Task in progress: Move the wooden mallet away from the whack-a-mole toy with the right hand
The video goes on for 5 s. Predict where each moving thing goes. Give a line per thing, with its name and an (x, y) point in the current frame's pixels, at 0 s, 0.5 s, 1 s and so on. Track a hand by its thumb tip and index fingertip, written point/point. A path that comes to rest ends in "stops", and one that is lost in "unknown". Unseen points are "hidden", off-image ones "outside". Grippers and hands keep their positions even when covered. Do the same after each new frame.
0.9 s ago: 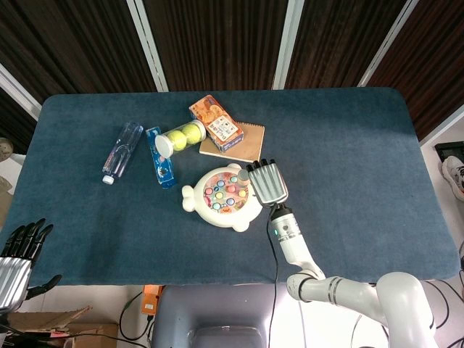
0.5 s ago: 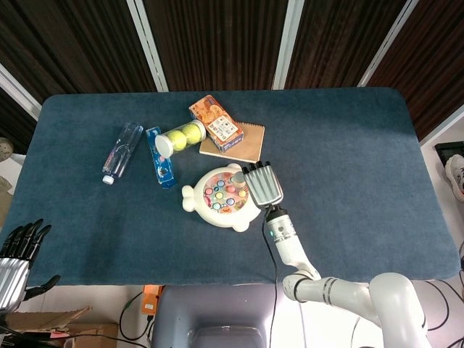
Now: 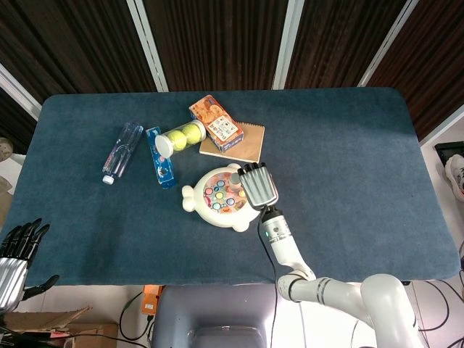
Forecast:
small wooden toy mallet: (249, 180) (248, 182) (253, 181) (260, 183) (262, 184) (292, 189) (322, 196) (322, 201) (324, 203) stops
right robot hand: (246, 182)/(240, 170) (245, 184)/(240, 173) (251, 183)/(246, 170) (257, 186)/(253, 173) (259, 186)/(255, 174) (290, 192)/(287, 179) (319, 199)/(318, 185) (320, 202)/(319, 189) (322, 204)/(320, 191) stops

